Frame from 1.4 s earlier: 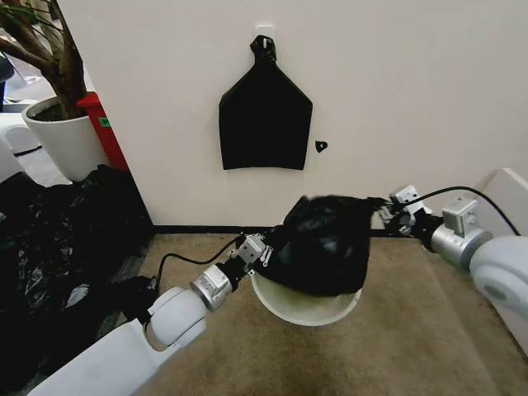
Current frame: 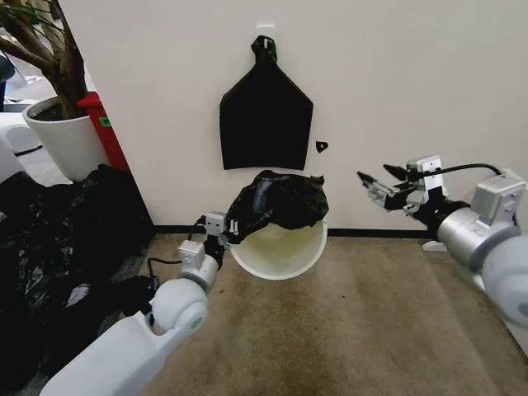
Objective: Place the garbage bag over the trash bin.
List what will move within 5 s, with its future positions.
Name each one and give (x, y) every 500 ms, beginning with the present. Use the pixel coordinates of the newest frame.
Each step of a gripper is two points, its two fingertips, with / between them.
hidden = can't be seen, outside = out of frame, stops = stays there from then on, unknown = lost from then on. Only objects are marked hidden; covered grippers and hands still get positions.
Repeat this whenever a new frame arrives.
black garbage bag: (279, 203) (303, 213) (314, 220) (315, 220) (318, 223) (314, 222) (286, 209) (269, 206) (262, 205) (261, 201) (269, 201)
white trash bin: (278, 229) (300, 235) (312, 241) (314, 243) (316, 245) (312, 244) (287, 228) (270, 217) (263, 208) (261, 204) (269, 204)
robot's left gripper: (237, 207)/(238, 207) (263, 212)/(263, 212) (275, 218)/(275, 218) (278, 218)/(278, 218) (278, 217)/(278, 217) (277, 223)/(278, 223) (243, 212)/(243, 212) (225, 204)/(225, 204) (221, 196)/(222, 196) (214, 187)/(214, 187) (228, 188)/(228, 188)
robot's right gripper: (379, 168)/(358, 174) (335, 200)/(307, 195) (327, 212)/(302, 204) (320, 211)/(300, 205) (311, 211)/(305, 209) (301, 209)/(301, 209) (297, 228)/(297, 228) (312, 249)/(312, 249) (318, 268)/(318, 268) (347, 247)/(336, 245) (312, 247)/(288, 238)

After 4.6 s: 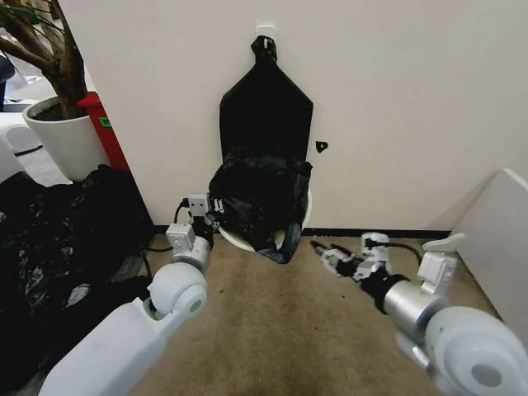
black garbage bag: (261, 200) (271, 201) (272, 202) (269, 208) (271, 219) (264, 221) (253, 219) (251, 223) (244, 219) (243, 216) (268, 222)
white trash bin: (261, 203) (271, 205) (275, 205) (274, 210) (274, 220) (264, 219) (251, 215) (250, 217) (244, 212) (244, 210) (271, 214)
robot's left gripper: (216, 187)/(216, 187) (229, 188)/(230, 188) (229, 186)/(230, 186) (225, 188)/(225, 188) (231, 209)/(231, 209) (219, 212)/(220, 212) (211, 218)/(211, 218) (211, 216)/(211, 216) (213, 201)/(213, 201) (200, 196)/(200, 196) (231, 193)/(232, 193)
robot's right gripper: (333, 243)/(318, 241) (313, 248)/(288, 238) (325, 265)/(299, 252) (329, 283)/(305, 269) (333, 288)/(309, 275) (350, 284)/(321, 278) (344, 271)/(319, 274) (339, 232)/(311, 237) (356, 220)/(324, 225) (364, 230)/(333, 231) (350, 203)/(316, 215)

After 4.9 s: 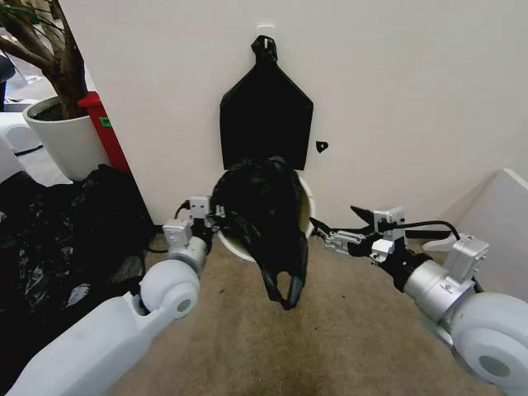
black garbage bag: (262, 220) (294, 229) (299, 222) (304, 215) (302, 218) (301, 221) (301, 224) (303, 227) (304, 229) (312, 235) (306, 223)
white trash bin: (264, 213) (297, 218) (296, 216) (295, 215) (295, 209) (295, 204) (296, 203) (297, 206) (299, 208) (304, 213) (298, 210)
robot's left gripper: (219, 196)/(219, 196) (252, 196)/(253, 196) (253, 192)/(253, 192) (250, 191)/(250, 191) (244, 185)/(244, 185) (250, 176)/(250, 176) (259, 176)/(259, 176) (266, 181)/(266, 181) (258, 181)/(258, 181) stops
robot's right gripper: (348, 208)/(315, 218) (370, 208)/(333, 214) (388, 206)/(350, 212) (402, 207)/(364, 213) (406, 206)/(371, 208) (373, 185)/(352, 177) (365, 188)/(344, 181) (384, 192)/(363, 187) (375, 180)/(354, 175) (371, 189)/(350, 185) (380, 191)/(359, 187)

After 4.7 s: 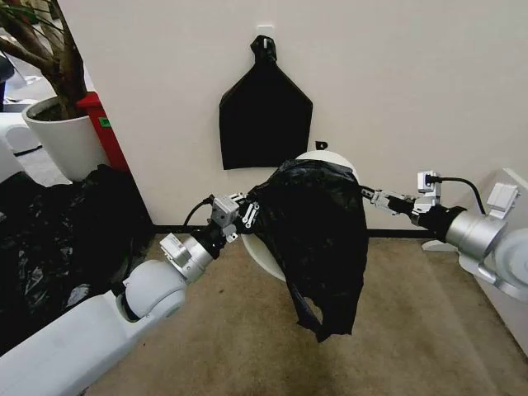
black garbage bag: (315, 238) (300, 213) (294, 207) (286, 202) (280, 197) (280, 195) (278, 194) (283, 191) (284, 184) (281, 184) (286, 188)
white trash bin: (306, 215) (293, 206) (286, 203) (279, 200) (273, 198) (272, 196) (270, 195) (274, 192) (279, 184) (279, 182) (285, 184)
robot's left gripper: (269, 183)/(269, 183) (247, 183)/(247, 183) (230, 194)/(230, 194) (228, 188)/(228, 188) (229, 188)/(229, 188) (230, 185)/(230, 185) (225, 185)/(225, 185) (232, 184)/(232, 184) (232, 178)/(232, 178) (231, 177)/(232, 177) (242, 183)/(242, 183)
robot's right gripper: (376, 189)/(355, 186) (380, 186)/(360, 182) (391, 189)/(373, 168) (366, 242)/(345, 216) (373, 229)/(354, 203) (354, 248)/(335, 222) (352, 240)/(332, 217) (343, 243)/(323, 219) (338, 263)/(319, 238) (322, 277)/(303, 254) (309, 284)/(289, 263)

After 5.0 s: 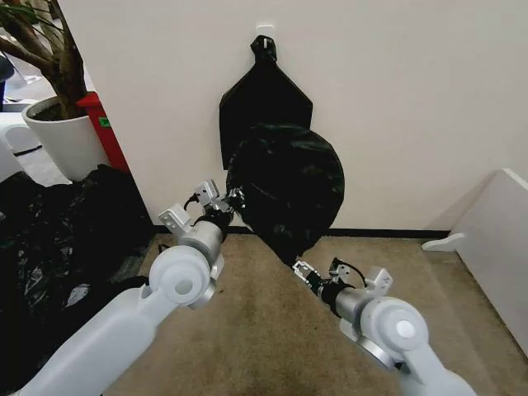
black garbage bag: (286, 188) (283, 192) (280, 196) (255, 202) (269, 238) (272, 258) (278, 254) (292, 251) (306, 247) (310, 247) (314, 246)
white trash bin: (285, 184) (283, 186) (280, 188) (255, 194) (270, 230) (274, 248) (281, 247) (296, 246) (311, 246) (315, 245) (319, 244)
robot's left gripper: (242, 183)/(242, 183) (241, 189)/(241, 189) (238, 195)/(238, 195) (217, 197)/(217, 197) (233, 230)/(233, 230) (233, 244)/(233, 244) (242, 237)/(242, 237) (262, 228)/(263, 228) (272, 221)/(272, 221) (272, 220)/(272, 220) (279, 223)/(279, 223)
robot's right gripper: (309, 284)/(289, 263) (319, 285)/(298, 267) (340, 285)/(316, 270) (371, 267)/(340, 262) (368, 223)/(334, 222) (345, 217)/(313, 221) (329, 227)/(305, 227) (333, 241)/(326, 240) (333, 247)/(333, 247) (338, 245)/(337, 245) (325, 239)/(325, 239)

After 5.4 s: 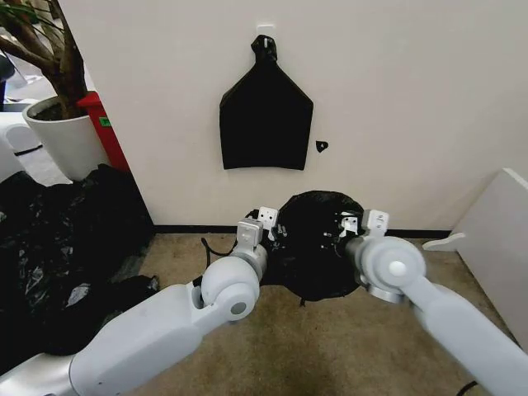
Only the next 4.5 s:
black garbage bag: (318, 246) (328, 244) (327, 244) (320, 242) (312, 239) (304, 237) (294, 231) (295, 235) (302, 237) (310, 242)
white trash bin: (323, 243) (331, 243) (330, 243) (323, 240) (314, 237) (306, 234) (297, 228) (299, 226) (309, 228) (315, 233)
robot's left gripper: (280, 218)/(281, 218) (289, 217)/(289, 217) (285, 218)/(285, 218) (287, 216)/(287, 217) (285, 216)/(285, 216) (267, 211)/(267, 211) (260, 203)/(260, 203) (263, 199)/(264, 199) (270, 196)/(270, 196) (283, 199)/(283, 199)
robot's right gripper: (322, 235)/(322, 235) (313, 235)/(313, 235) (314, 234)/(314, 234) (313, 235)/(312, 235) (309, 232)/(309, 232) (306, 219)/(305, 219) (350, 180)/(336, 179) (354, 193)/(338, 194) (359, 202)/(340, 204) (374, 197)/(354, 197)

